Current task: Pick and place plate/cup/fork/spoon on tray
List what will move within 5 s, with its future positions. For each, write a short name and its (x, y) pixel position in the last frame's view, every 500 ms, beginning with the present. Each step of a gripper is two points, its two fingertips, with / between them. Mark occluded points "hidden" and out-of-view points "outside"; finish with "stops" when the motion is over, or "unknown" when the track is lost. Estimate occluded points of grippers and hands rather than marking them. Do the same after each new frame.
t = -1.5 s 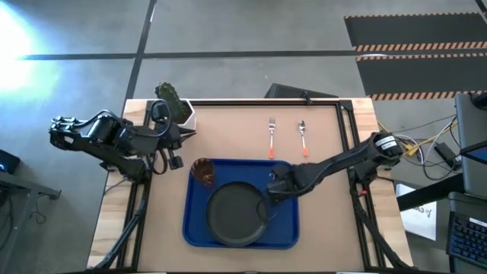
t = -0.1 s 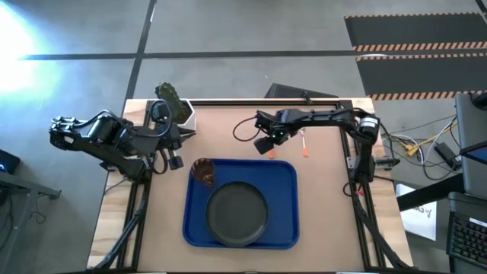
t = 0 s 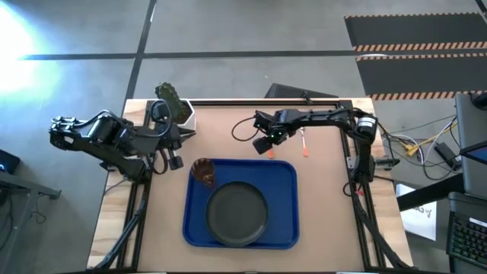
fork with orange handle: (272, 138) (272, 138) (272, 138) (272, 138) (271, 138) (275, 135) (277, 154) (279, 190) (280, 209) (278, 212) (278, 213)
robot's right gripper: (265, 144)/(270, 141) (259, 141)/(265, 137) (267, 136)/(273, 133) (266, 140)/(272, 138) (267, 140)/(270, 139) (271, 135)/(271, 135) (274, 155)/(274, 155) (279, 194)/(279, 194) (278, 215)/(278, 215) stops

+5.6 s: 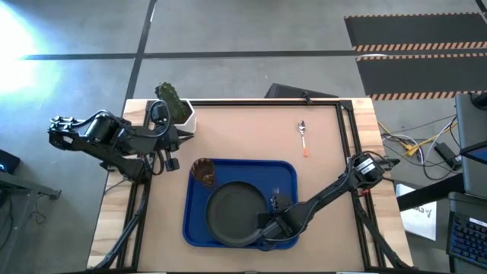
robot's right gripper: (274, 219)/(275, 219) (274, 219)/(275, 219) (278, 211)/(279, 211) (295, 165)/(296, 165) (298, 150)/(303, 148) (298, 139)/(303, 138) (294, 140)/(299, 138) (297, 140)/(302, 139) (297, 143)/(301, 142) (297, 144)/(297, 143) (298, 133)/(298, 133)

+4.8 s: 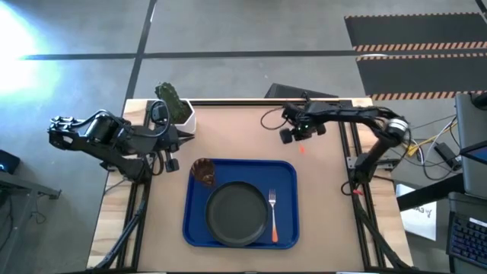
spoon with orange handle: (301, 135) (296, 146) (289, 183) (284, 209) (284, 211) (283, 213) stops
robot's right gripper: (296, 138)/(296, 138) (295, 142)/(295, 142) (289, 194)/(289, 194) (281, 216)/(281, 216) (283, 219)/(283, 219) (282, 220)/(282, 220) (281, 221)/(281, 221) (281, 221)/(281, 221) (280, 222)/(281, 222) (280, 216)/(284, 216) (285, 182)/(288, 181)

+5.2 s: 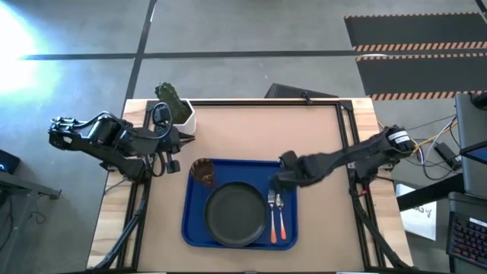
fork with orange handle: (272, 216) (273, 217) (274, 217) (278, 212) (281, 205) (287, 202) stops
spoon with orange handle: (282, 216) (282, 216) (283, 216) (286, 212) (289, 205) (295, 201) stops
blue tray: (240, 204) (241, 204) (242, 203) (246, 199) (249, 195) (255, 191) stops
dark round plate: (235, 214) (236, 214) (237, 214) (240, 210) (244, 205) (251, 201) stops
brown translucent cup: (203, 172) (204, 172) (205, 171) (208, 169) (211, 165) (218, 161) stops
robot's left gripper: (194, 138)/(194, 138) (194, 138)/(195, 138) (194, 138)/(195, 138) (194, 138)/(194, 139) (194, 138)/(194, 139) (192, 138)/(192, 139) (192, 138)/(192, 139) (190, 137)/(190, 137) (160, 133)/(160, 133) (138, 147)/(138, 147) (121, 156)/(121, 157)
robot's right gripper: (284, 174)/(285, 174) (273, 175)/(273, 175) (280, 178)/(280, 178) (282, 173)/(282, 173) (283, 167)/(283, 167) (288, 165)/(288, 165) (287, 165)/(287, 165) (270, 150)/(270, 150) (255, 133)/(255, 133) (284, 122)/(284, 122) (325, 136)/(325, 136)

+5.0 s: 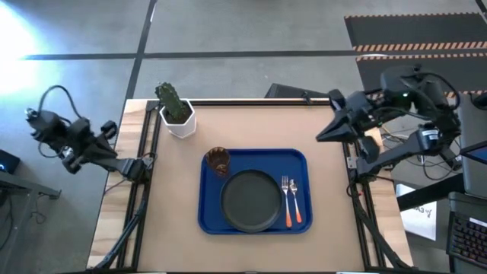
robot's left gripper: (121, 156)/(121, 157) (132, 167)/(131, 167) (150, 173)/(150, 173) (174, 174)/(174, 174) (179, 175)/(179, 176) (179, 175)/(178, 175) (181, 172)/(181, 172) (185, 171)/(185, 172) stops
robot's right gripper: (325, 136)/(325, 136) (329, 149)/(329, 149) (325, 162)/(325, 162) (319, 167)/(319, 167) (328, 171)/(328, 171) (328, 175)/(328, 175) (309, 162)/(309, 162) stops

